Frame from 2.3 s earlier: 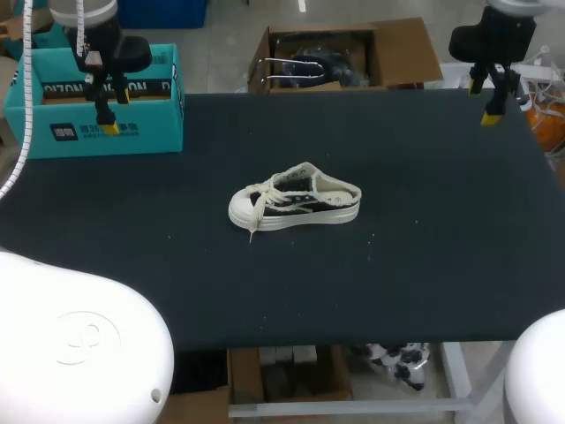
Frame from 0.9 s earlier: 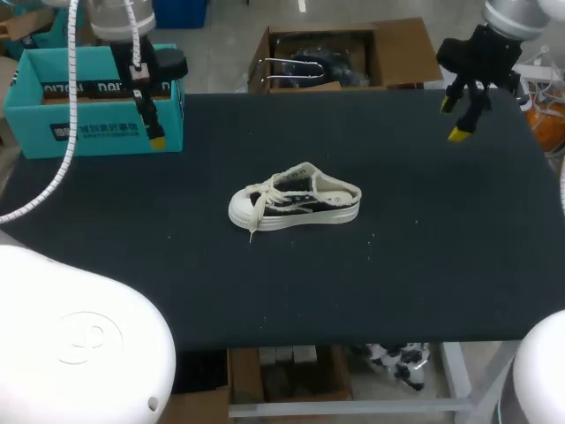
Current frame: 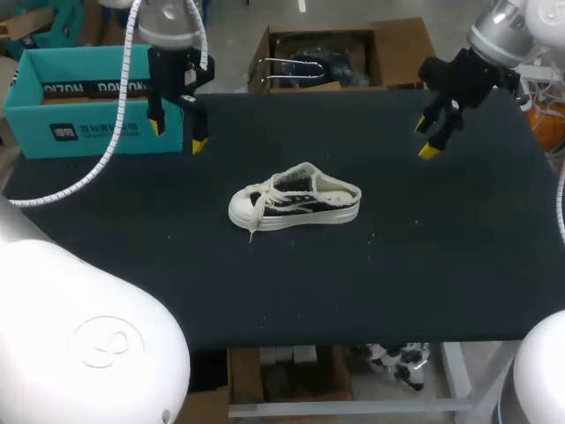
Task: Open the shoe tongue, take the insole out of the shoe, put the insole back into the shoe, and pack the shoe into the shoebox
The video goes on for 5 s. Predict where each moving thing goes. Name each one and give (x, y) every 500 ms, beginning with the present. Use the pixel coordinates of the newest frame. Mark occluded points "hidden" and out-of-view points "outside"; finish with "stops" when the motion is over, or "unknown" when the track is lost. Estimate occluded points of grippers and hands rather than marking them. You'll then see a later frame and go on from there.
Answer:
robot's left gripper: (179, 134) (222, 148) (245, 156) (260, 158) (268, 160) (274, 160) (280, 162) (295, 167) (307, 172) (308, 174) (306, 170)
robot's right gripper: (425, 139) (393, 161) (367, 182) (359, 193) (350, 198) (346, 201) (342, 204) stops

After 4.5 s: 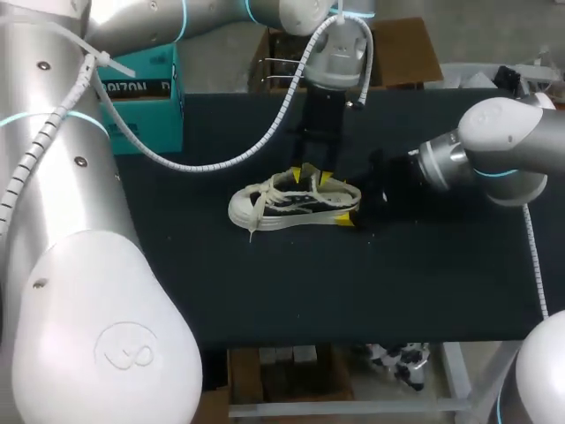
robot's left gripper: (308, 174) (306, 170) (276, 165) (248, 178) (249, 173) (261, 144) (271, 135) (286, 146) (299, 171) (300, 194) (300, 205)

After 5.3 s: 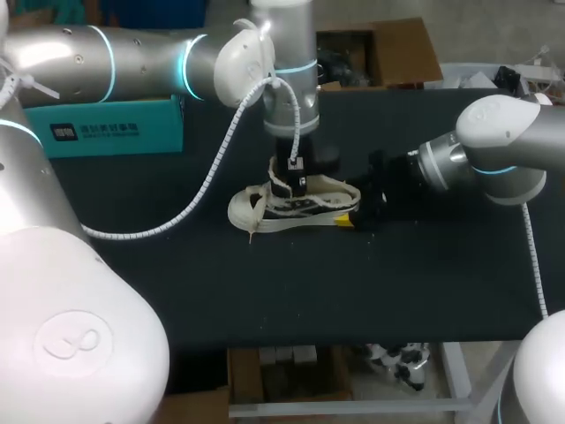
blue and white insole: (297, 202) (297, 202) (297, 202) (297, 201) (298, 199) (301, 195) (304, 192) stops
robot's left gripper: (301, 211) (300, 210) (301, 206) (300, 198) (305, 195) (307, 175) (311, 177) (325, 180) (338, 184) (344, 187) (341, 180)

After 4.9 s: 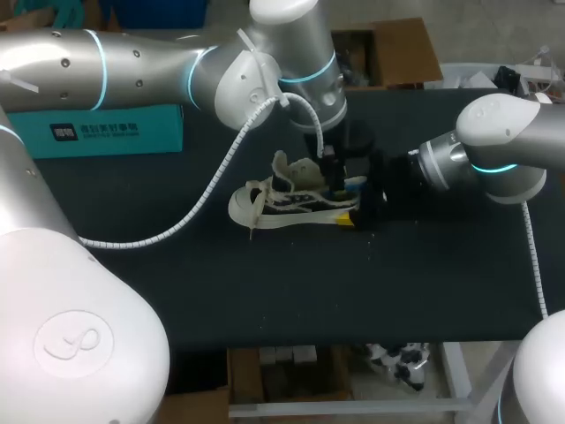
blue and white insole: (308, 193) (308, 193) (309, 189) (310, 185) (321, 175) (339, 152) (343, 126) (327, 114) (298, 113) (253, 120) (216, 134)
robot's left gripper: (342, 179) (341, 181) (337, 173) (334, 168) (341, 156) (354, 132) (345, 91) (336, 91) (295, 86) (241, 90) (195, 112)
robot's right gripper: (342, 204) (342, 204) (342, 204) (342, 204) (342, 204) (350, 204) (378, 190) (386, 174) (372, 156) (346, 150) (322, 160)

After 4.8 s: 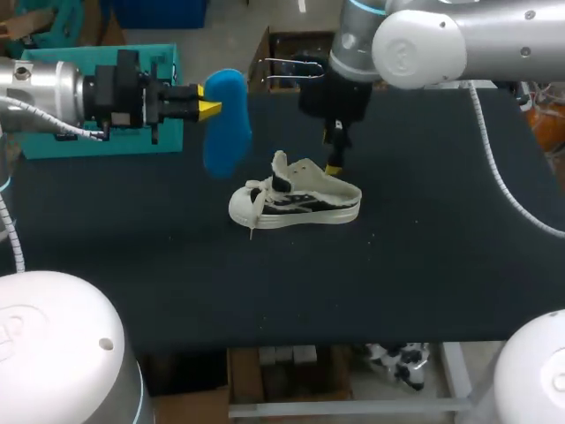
black and white canvas shoe: (295, 197) (295, 197) (295, 197) (298, 196) (300, 195) (302, 197) (305, 198) (314, 196) stops
blue and white insole: (227, 124) (200, 150) (188, 157) (209, 139) (230, 121) (241, 108) (246, 100) (252, 109) (273, 120) (287, 139) (290, 157)
robot's left gripper: (210, 101) (182, 129) (170, 137) (176, 134) (209, 108) (232, 78) (228, 76) (233, 88) (257, 99) (271, 113) (277, 137)
robot's right gripper: (330, 152) (315, 166) (311, 171) (312, 175) (320, 174) (316, 185) (326, 185) (337, 182) (350, 182) (364, 184) (383, 199)

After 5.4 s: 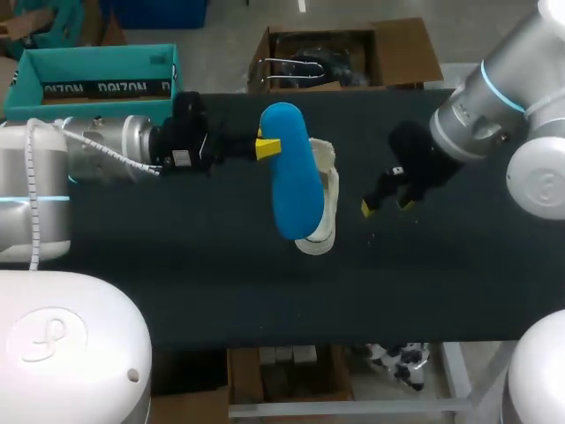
blue and white insole: (292, 172) (292, 172) (291, 171) (290, 170) (290, 170) (290, 170) (300, 177) (313, 186) (319, 187) stops
robot's left gripper: (271, 140) (268, 137) (269, 137) (268, 137) (269, 137) (269, 137) (274, 141) (294, 165) (298, 171) (297, 172) (266, 163)
robot's right gripper: (388, 205) (388, 211) (377, 199) (356, 200) (355, 198) (357, 200) (358, 209) (350, 212) (344, 210) stops

